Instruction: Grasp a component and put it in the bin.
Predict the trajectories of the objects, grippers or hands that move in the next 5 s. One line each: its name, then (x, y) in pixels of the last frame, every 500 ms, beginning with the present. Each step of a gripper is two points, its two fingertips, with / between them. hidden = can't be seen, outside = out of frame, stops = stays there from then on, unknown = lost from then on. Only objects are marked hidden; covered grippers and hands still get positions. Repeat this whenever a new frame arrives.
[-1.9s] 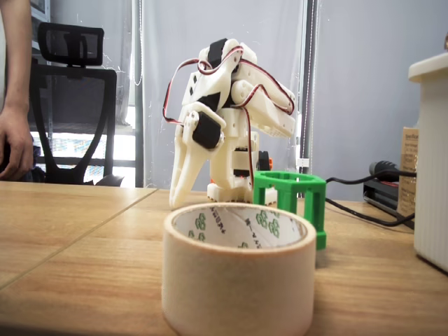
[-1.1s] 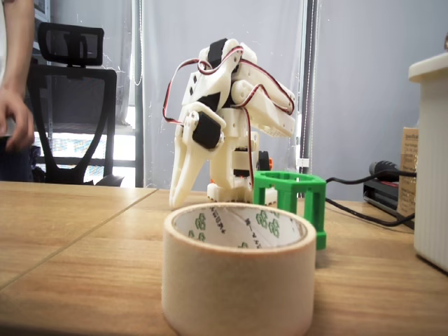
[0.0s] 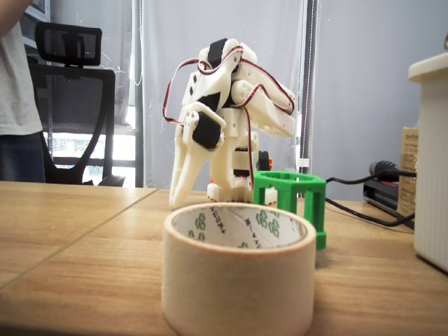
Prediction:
white robot gripper: (171, 207)/(175, 209) (155, 115)/(159, 116) (178, 76)/(183, 78) (204, 109)/(226, 110) (230, 140)/(269, 141) (243, 159)/(288, 161) (270, 165)/(315, 166) (268, 162)/(308, 165) (246, 142)/(288, 144) (235, 169)/(273, 173) (235, 184)/(272, 188)

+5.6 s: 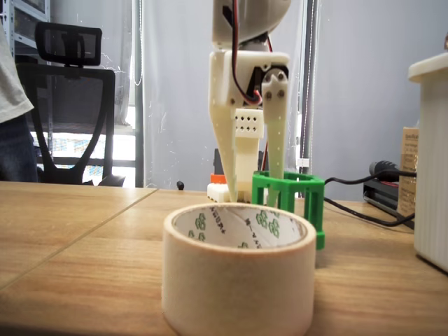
green plastic frame component: (288, 211) (281, 211) (280, 211) (283, 190) (286, 153) (289, 117) (252, 113) (230, 151) (227, 151) (231, 195) (233, 216)
white robot gripper: (234, 202)/(271, 207) (235, 207)/(262, 211) (236, 209)/(259, 212) (247, 178)/(269, 181) (261, 125)/(282, 128) (276, 72)/(294, 74) (241, 61)/(255, 65) (221, 98)/(233, 103) (218, 88)/(235, 92) (218, 124)/(240, 122) (218, 138)/(256, 134)

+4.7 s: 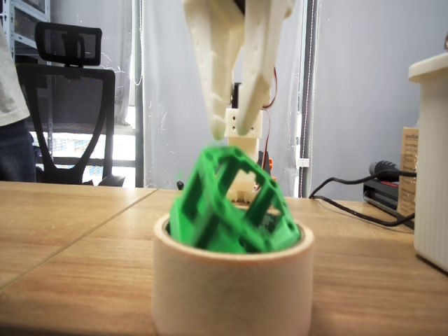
white robot gripper: (218, 139)/(242, 134) (218, 115)/(258, 108) outside (145, 32)/(150, 34) (145, 65)/(150, 67) (146, 121)/(150, 123) (146, 176)/(150, 178) (152, 191)/(155, 192) (156, 196)/(159, 197) (165, 203)/(169, 205) (165, 203)/(169, 205)

